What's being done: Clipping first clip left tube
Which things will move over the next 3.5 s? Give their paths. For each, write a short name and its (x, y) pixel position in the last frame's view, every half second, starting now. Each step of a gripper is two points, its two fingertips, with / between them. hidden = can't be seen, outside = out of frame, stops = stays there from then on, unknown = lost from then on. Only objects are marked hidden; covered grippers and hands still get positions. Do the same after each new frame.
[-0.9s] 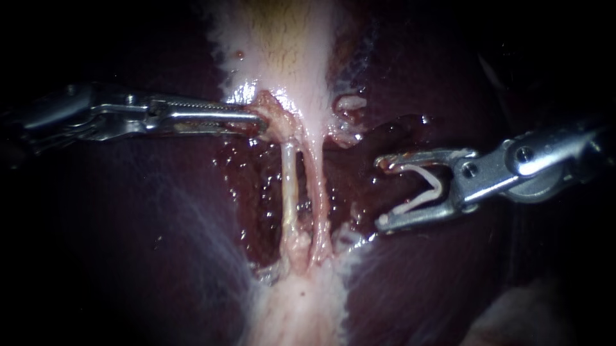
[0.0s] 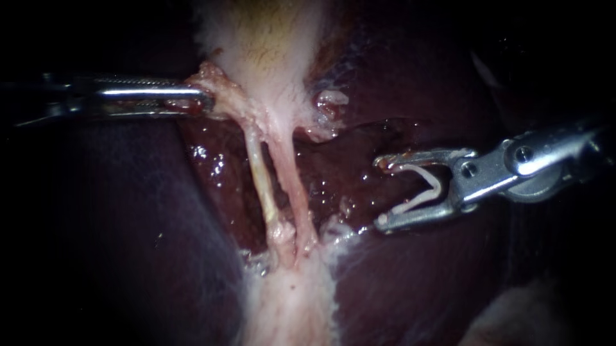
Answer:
white surgical clip: (415, 190) (385, 201) (330, 220) (299, 213) (291, 212) (272, 254) (259, 272) (254, 261)
gallbladder with two tubes: (269, 111) (268, 114) (268, 116) (267, 116) (266, 117) (266, 121) stops
left gripper: (213, 96)/(210, 109) (212, 103)/(208, 117) (213, 109)/(209, 122) stops
right gripper: (376, 162)/(376, 225) (347, 174)/(347, 237) (294, 194)/(295, 254) (271, 190)/(266, 245) (272, 190)/(261, 244) (240, 237)/(243, 291) (221, 257)/(228, 309) (219, 257)/(222, 280)

